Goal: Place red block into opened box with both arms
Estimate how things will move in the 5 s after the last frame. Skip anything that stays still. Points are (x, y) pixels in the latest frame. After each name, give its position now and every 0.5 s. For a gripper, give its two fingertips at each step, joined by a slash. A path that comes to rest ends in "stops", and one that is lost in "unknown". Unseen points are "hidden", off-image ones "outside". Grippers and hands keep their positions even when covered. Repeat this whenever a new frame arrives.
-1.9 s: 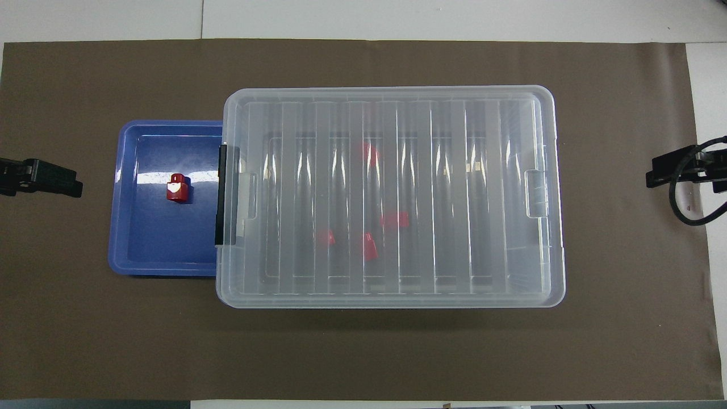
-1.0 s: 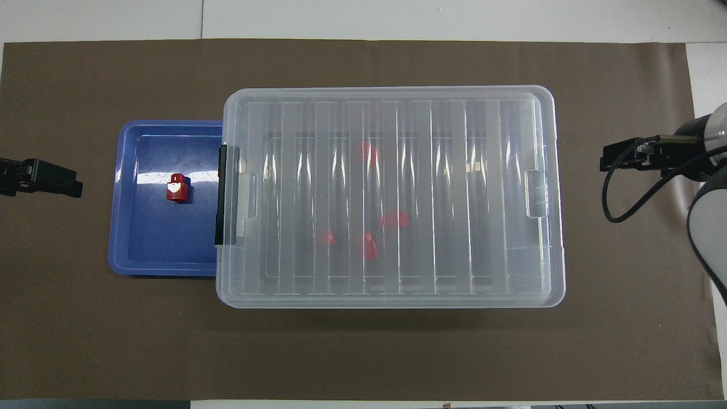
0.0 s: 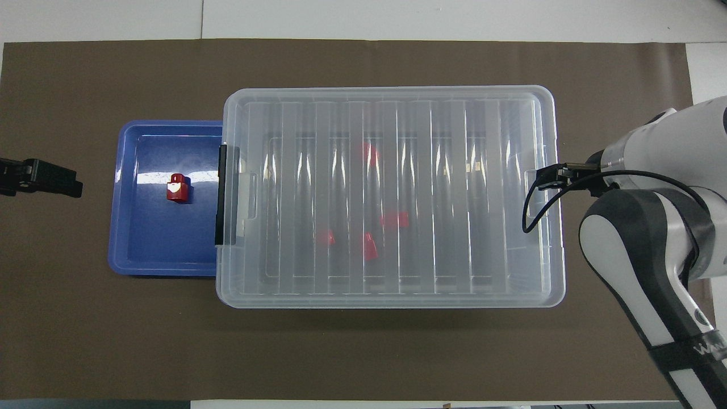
clear ribbed plastic lid: (391, 197) (410, 197) (441, 197) (472, 198) (495, 199) (510, 199) (520, 199) stops
red block: (177, 187) (177, 187) (177, 187) (177, 187) (177, 187) (177, 187) (177, 187) (177, 187) (172, 185) (148, 179) (144, 178)
robot's left gripper: (71, 188)/(9, 188) (71, 188)/(9, 188) (71, 188)/(9, 188) (71, 188)/(9, 188) (87, 182)/(28, 181) (147, 181)/(98, 179) (186, 183)/(145, 182) (189, 188)/(154, 188) (179, 189)/(165, 189) (150, 180)/(134, 180) (127, 185)/(108, 184)
robot's right gripper: (592, 189)/(544, 183) (611, 190)/(563, 185) (645, 185)/(597, 185) (678, 186)/(630, 190) (698, 186)/(650, 192) (715, 187)/(667, 194) outside/(679, 195) outside/(682, 196) outside/(676, 183) (721, 176)/(660, 181) (704, 178)/(643, 180)

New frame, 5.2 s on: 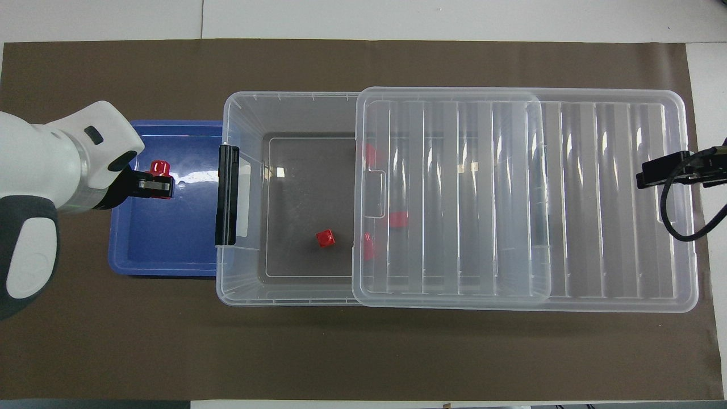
clear ribbed plastic lid: (524, 199) (524, 199) (524, 199) (524, 199) (524, 199) (524, 199) (524, 199) (524, 199) (524, 199) (503, 197) (462, 195)
red block: (160, 180) (263, 184) (302, 185) hidden (307, 187) stops
robot's left gripper: (167, 186)/(147, 184) (264, 186)/(246, 186) (302, 184)/(286, 185) (313, 189)/(298, 189) (319, 185)/(283, 186) (297, 186)/(249, 188) (217, 178)/(162, 179) (146, 162)/(91, 163) (113, 167)/(52, 167) (102, 164)/(40, 164) (100, 165)/(38, 165)
robot's right gripper: (704, 179)/(643, 180) (703, 181)/(642, 182) (698, 180)/(637, 182) (696, 182)/(636, 184) (694, 184)/(635, 186) (678, 187)/(644, 189) outside (716, 195)/(716, 195) (692, 195)/(692, 195) (670, 190)/(669, 190) (626, 184)/(626, 184)

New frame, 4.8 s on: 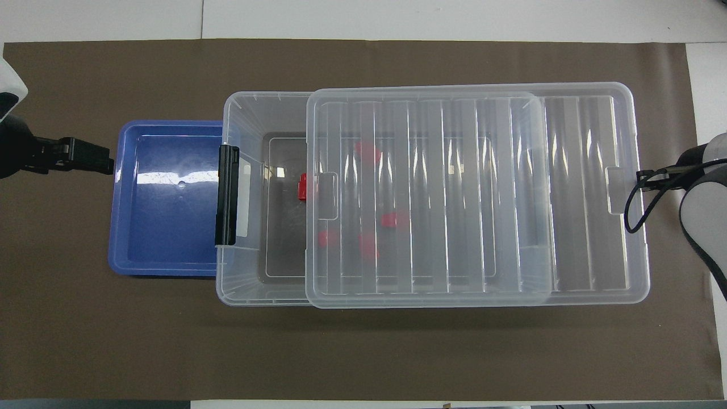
clear ribbed plastic lid: (475, 195) (437, 195) (414, 197) (403, 197) (396, 198) stops
robot's left gripper: (103, 164)/(41, 165) (90, 165)/(28, 165) (84, 167)/(22, 166) (78, 170)/(16, 168) stops
robot's right gripper: (641, 185)/(640, 185) (602, 186)/(601, 186) (578, 187)/(578, 187) (565, 188)/(565, 188) (564, 189)/(563, 189) (608, 188)/(608, 188) (678, 197)/(654, 194) (705, 198)/(643, 191) (705, 193)/(643, 185) stops

